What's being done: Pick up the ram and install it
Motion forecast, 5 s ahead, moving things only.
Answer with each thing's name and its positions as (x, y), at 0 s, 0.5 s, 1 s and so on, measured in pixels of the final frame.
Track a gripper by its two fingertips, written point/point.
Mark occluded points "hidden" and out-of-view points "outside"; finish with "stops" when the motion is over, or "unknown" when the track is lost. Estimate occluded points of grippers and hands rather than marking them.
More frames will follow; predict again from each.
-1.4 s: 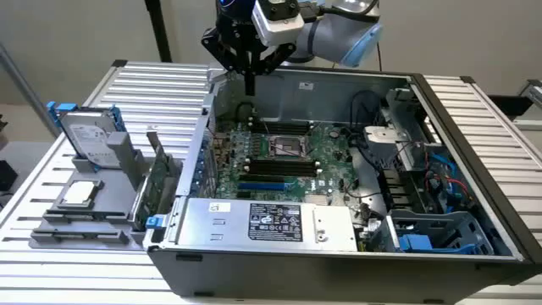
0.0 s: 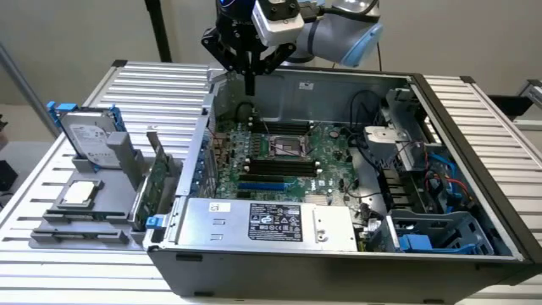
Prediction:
gripper: (250, 92)/(250, 92) (250, 92)/(250, 92) (249, 93)/(249, 93) (242, 98)/(242, 98) (231, 101)/(231, 101) (217, 105)/(217, 105) (203, 107)/(203, 107) (187, 110)/(187, 110) (171, 112)/(171, 112) (154, 115)/(154, 115) (137, 118)/(137, 118)

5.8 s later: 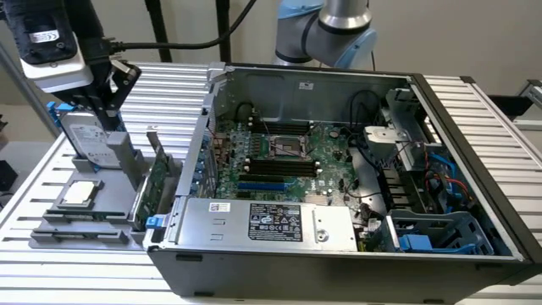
gripper: (113, 123)/(113, 123) (98, 127)/(98, 127) (84, 132)/(84, 132) (70, 136)/(70, 136) (58, 140)/(58, 140) (48, 148)/(48, 148) (41, 158)/(41, 158) stops

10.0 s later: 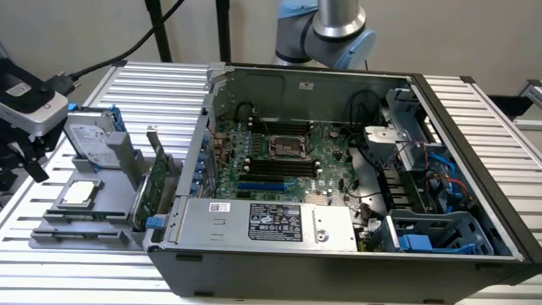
gripper: (40, 172)/(40, 172) (41, 174)/(41, 174) (42, 176)/(42, 176) (42, 178)/(42, 178) (43, 180)/(43, 180) (44, 182)/(44, 182) (45, 183)/(45, 183) (46, 185)/(46, 185) (47, 187)/(47, 187) stops

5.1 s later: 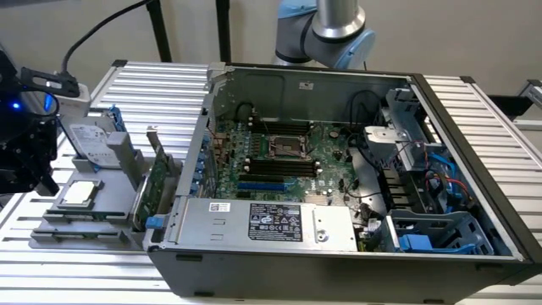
gripper: (56, 171)/(33, 202) (61, 164)/(27, 211) (64, 168)/(30, 215) (66, 173)/(33, 221) (68, 179)/(35, 226) (70, 184)/(38, 231) (72, 188)/(41, 236) (75, 192)/(44, 240) (77, 196)/(47, 243) (79, 199)/(50, 246) (81, 202)/(53, 249)

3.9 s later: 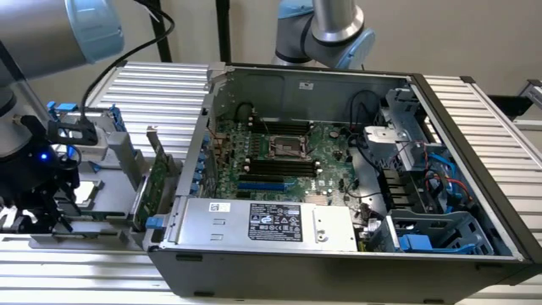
gripper: (77, 195)/(46, 243) (79, 198)/(49, 246) (81, 202)/(52, 249) (83, 205)/(55, 252) (85, 207)/(58, 254) (85, 208)/(59, 255) (86, 209)/(61, 256) (86, 209)/(62, 256) (78, 235)/(78, 235) stops

